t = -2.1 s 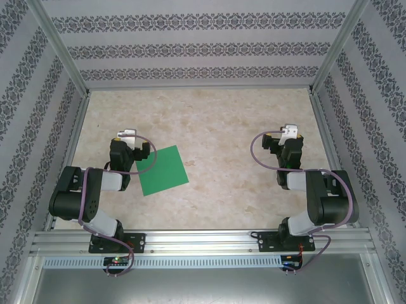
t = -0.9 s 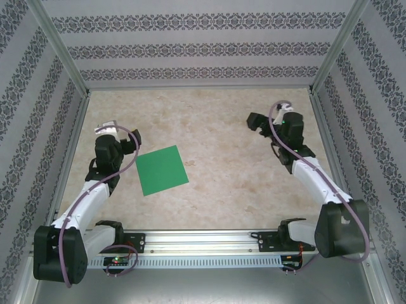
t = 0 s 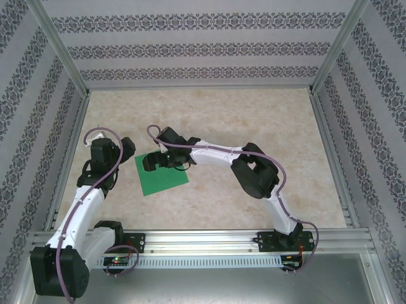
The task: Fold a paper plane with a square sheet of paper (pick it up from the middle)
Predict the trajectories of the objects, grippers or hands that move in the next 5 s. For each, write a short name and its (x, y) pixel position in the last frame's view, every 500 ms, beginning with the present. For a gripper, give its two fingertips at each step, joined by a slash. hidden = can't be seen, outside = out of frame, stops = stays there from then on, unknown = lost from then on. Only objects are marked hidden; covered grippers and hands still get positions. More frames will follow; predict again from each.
green paper sheet: (162, 170) (179, 168) (213, 170) (214, 170) (215, 171) (216, 172) (216, 172) (216, 172) (216, 172) (214, 171) (207, 168)
robot's left gripper: (108, 156)/(127, 143) (114, 156)/(132, 144) (129, 153)/(144, 143) (132, 160)/(146, 151) (130, 161)/(145, 152) (146, 156)/(160, 147) (145, 151)/(161, 146) (145, 152)/(162, 147) (150, 159)/(166, 152) (151, 160)/(168, 154) (149, 156)/(167, 151)
robot's right gripper: (147, 166)/(165, 164) (167, 166)/(186, 166) (203, 165)/(222, 168) (202, 155)/(221, 159) (199, 158)/(216, 163) (200, 158)/(219, 164) (193, 156)/(217, 157) (192, 165)/(214, 167) (191, 164)/(213, 166) (204, 170)/(225, 172) (190, 168)/(210, 166)

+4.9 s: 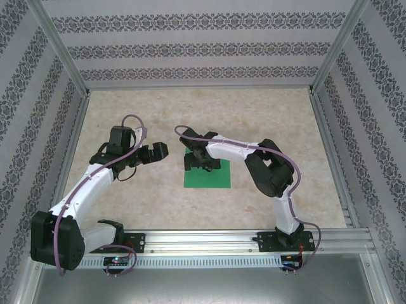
green paper sheet: (207, 168) (206, 167) (206, 167) (206, 167) (206, 167) (202, 163) (192, 155) (198, 162) (203, 168) stops
robot's left gripper: (150, 156)/(167, 151) (151, 157)/(169, 152) (152, 157)/(170, 153) (151, 158)/(170, 154) (152, 158)/(170, 154) (152, 158)/(170, 155) (152, 156)/(170, 153) (157, 156)/(175, 153) (168, 162)/(186, 160) (172, 159)/(189, 158) (172, 159)/(189, 157)
robot's right gripper: (191, 168)/(211, 167) (193, 161)/(214, 162) (193, 164)/(214, 165) (193, 161)/(214, 162) (194, 166)/(215, 167) (195, 166)/(210, 166) (188, 153)/(197, 155) (196, 162)/(205, 166) (204, 165)/(217, 170) (208, 168)/(224, 175) (208, 166)/(224, 175)

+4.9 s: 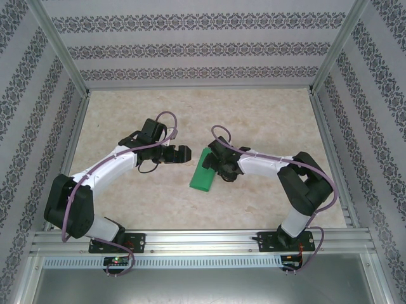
robot's left gripper: (172, 159)/(189, 157) (175, 160)/(189, 159) (182, 162)/(188, 161) (190, 161)/(191, 161) (198, 165)/(198, 165) (199, 168)/(199, 168) stops
robot's right gripper: (208, 166)/(224, 175) (208, 167)/(224, 175) (208, 167)/(225, 175) (208, 167)/(225, 175) (208, 168)/(225, 175) (207, 168)/(225, 175) (206, 166)/(225, 174) (202, 161)/(207, 164) (198, 167)/(203, 170) (200, 163)/(204, 166) (205, 171)/(209, 174)

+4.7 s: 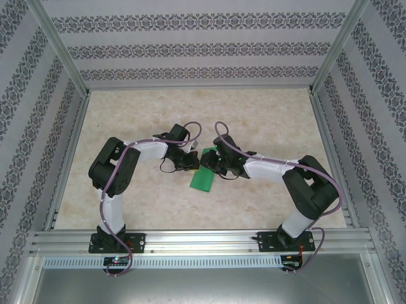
robot's right gripper: (201, 163)/(205, 166) (204, 171)/(209, 173) (203, 169)/(208, 171) (204, 177)/(208, 179) (200, 183)/(205, 185) (199, 181)/(203, 183) (199, 187)/(203, 189) (199, 188)/(203, 190) (204, 168)/(209, 170) (204, 175)/(208, 178) (207, 166)/(211, 168)

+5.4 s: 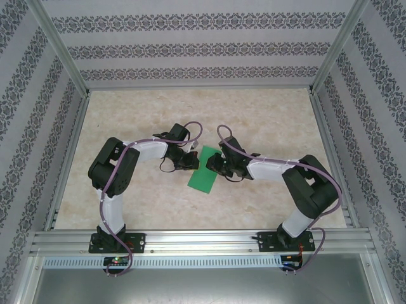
robot's right gripper: (208, 166)/(212, 168) (210, 164)/(214, 166) (213, 153)/(217, 156) (214, 157)/(219, 160) (215, 154)/(219, 157) (215, 152)/(218, 155) (216, 152)/(220, 155) (216, 153)/(219, 155) (211, 154)/(213, 156) (209, 160)/(212, 162) (206, 172)/(209, 173)

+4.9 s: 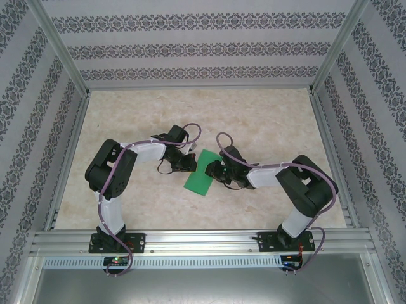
green paper sheet: (203, 172) (203, 172) (203, 173) (203, 172) (204, 171) (204, 171) (204, 171) (204, 168) (203, 164) (200, 156) (188, 138)
robot's left gripper: (195, 171)/(195, 171) (195, 171)/(195, 171) (195, 171)/(195, 171) (194, 172)/(194, 172) (186, 157)/(193, 156) (186, 168)/(195, 165) (194, 171)/(201, 168) (200, 168)/(201, 167) (193, 164)/(193, 164) (195, 153)/(195, 153) (178, 136)/(178, 136)
robot's right gripper: (206, 172)/(209, 174) (199, 176)/(203, 178) (196, 186)/(199, 188) (194, 191)/(197, 193) (210, 183)/(215, 184) (216, 174)/(223, 177) (215, 173)/(223, 177) (214, 172)/(225, 177) (204, 176)/(216, 173) (220, 166)/(235, 168) (223, 164)/(236, 168)

